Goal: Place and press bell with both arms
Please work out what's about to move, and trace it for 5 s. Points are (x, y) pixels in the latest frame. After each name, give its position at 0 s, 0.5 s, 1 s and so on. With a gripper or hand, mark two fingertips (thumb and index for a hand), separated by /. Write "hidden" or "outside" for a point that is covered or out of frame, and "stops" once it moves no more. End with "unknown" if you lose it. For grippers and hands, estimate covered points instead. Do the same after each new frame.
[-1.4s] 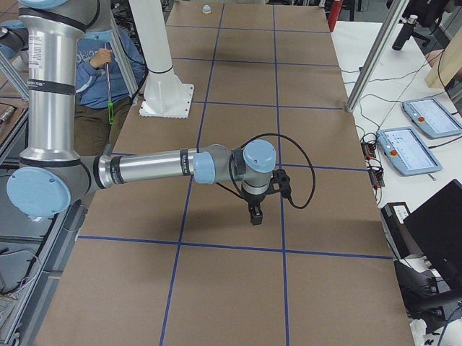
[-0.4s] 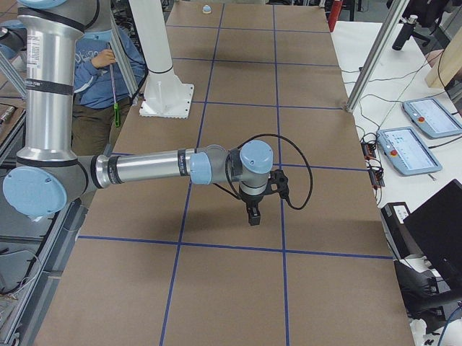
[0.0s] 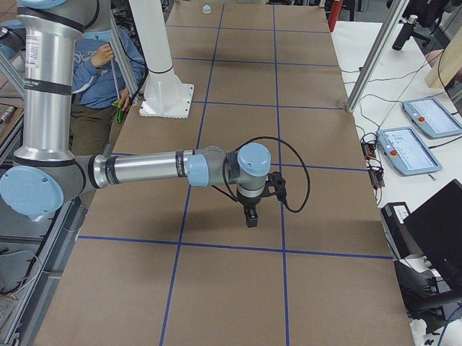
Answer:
hand on the left: (108, 44)/(111, 47) (110, 50)/(114, 53) (113, 56)/(117, 60) (114, 60)/(119, 64) stops
hand on the right: (119, 106)/(123, 111) (117, 102)/(121, 108) (115, 98)/(118, 106) (115, 97)/(117, 105) (116, 100)/(119, 105) (118, 102)/(121, 106) (118, 102)/(120, 106) (116, 100)/(119, 105) (117, 103)/(120, 107) (117, 106)/(121, 110) (117, 109)/(121, 114)
robot's left gripper: outside outside outside (248, 1)/(247, 5) (242, 2)/(240, 7) (239, 3)/(238, 8) (234, 4)/(233, 9) (221, 3)/(220, 8) (206, 5)/(207, 10) stops
robot's right gripper: (245, 199)/(250, 222) (244, 198)/(249, 221) (244, 197)/(249, 221) (244, 195)/(249, 219) (245, 193)/(251, 217) (247, 190)/(253, 214) (248, 189)/(254, 212) (247, 186)/(253, 210) (241, 182)/(247, 206) (240, 179)/(247, 202) (240, 178)/(247, 200)

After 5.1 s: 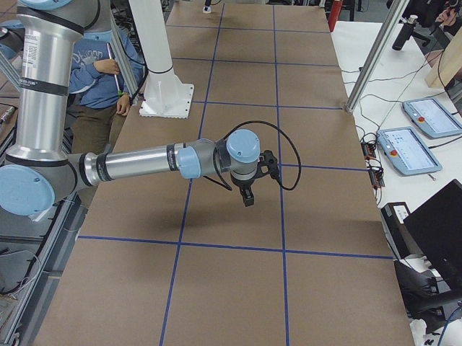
hand on the right: (118, 110)/(121, 115) (117, 111)/(121, 116) (116, 111)/(120, 116) (115, 106)/(119, 111) (114, 102)/(118, 107) (114, 101)/(118, 106) (114, 104)/(118, 109) (115, 109)/(119, 114) stops

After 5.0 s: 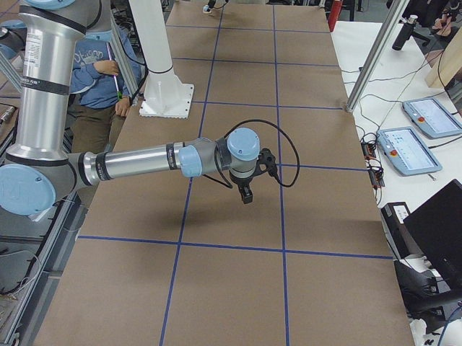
small blue and white bell: (206, 9) (206, 9) (206, 9) (208, 9) (217, 7) (225, 4) (242, 12) (252, 26) (249, 54) (246, 82) (244, 97)
hand on the right: (116, 111)/(120, 116) (116, 110)/(120, 115) (116, 109)/(120, 115) (116, 109)/(120, 114) (115, 108)/(119, 113) (115, 107)/(118, 112) (113, 102)/(117, 107) stops
robot's left gripper: (207, 8)/(206, 13) (207, 8)/(206, 13) (206, 9)/(206, 14) (206, 10)/(205, 14) (211, 10)/(211, 13) (224, 5)/(223, 8) (244, 7)/(244, 12) (253, 27)/(253, 32) (248, 57)/(248, 63) (245, 87)/(246, 93) (243, 96)/(244, 103)
robot's right gripper: (237, 176)/(245, 198) (237, 176)/(245, 198) (236, 176)/(243, 198) (235, 176)/(243, 198) (235, 176)/(243, 198) (235, 176)/(243, 198) (236, 175)/(244, 197) (237, 177)/(245, 200) (236, 183)/(243, 206) stops

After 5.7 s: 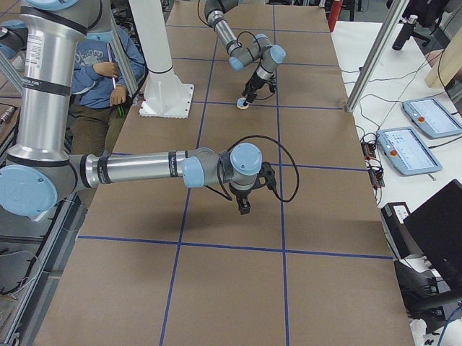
robot's left gripper: (242, 98)/(243, 106) (248, 91)/(250, 99) (252, 64)/(254, 69) (256, 39)/(257, 43) (258, 21)/(257, 25) (257, 16)/(255, 20) (257, 16)/(255, 20) (256, 16)/(254, 20) (255, 15)/(253, 20) (255, 15)/(253, 19) (255, 10)/(252, 15)
robot's right gripper: (235, 186)/(242, 208) (241, 180)/(247, 202) (262, 151)/(264, 171) (261, 116)/(260, 131) (247, 99)/(246, 107) (244, 98)/(244, 98) (241, 100)/(241, 100) (242, 100)/(242, 100) (242, 96)/(242, 96) (246, 102)/(246, 102) (252, 129)/(251, 130)

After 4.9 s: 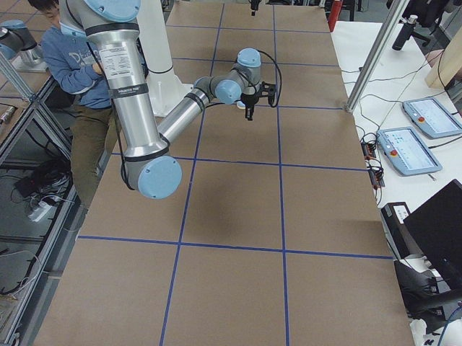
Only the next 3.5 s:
robot's left gripper: (255, 12)/(252, 17) (255, 5)/(251, 10) (255, 2)/(250, 7) outside/(251, 2) outside outside/(250, 0) outside outside
robot's right gripper: (250, 119)/(250, 119) (253, 160)/(253, 166) (251, 192)/(253, 203) (250, 192)/(253, 213) (252, 194)/(255, 217) (254, 196)/(256, 219) (255, 202)/(258, 225) (256, 201)/(259, 225)

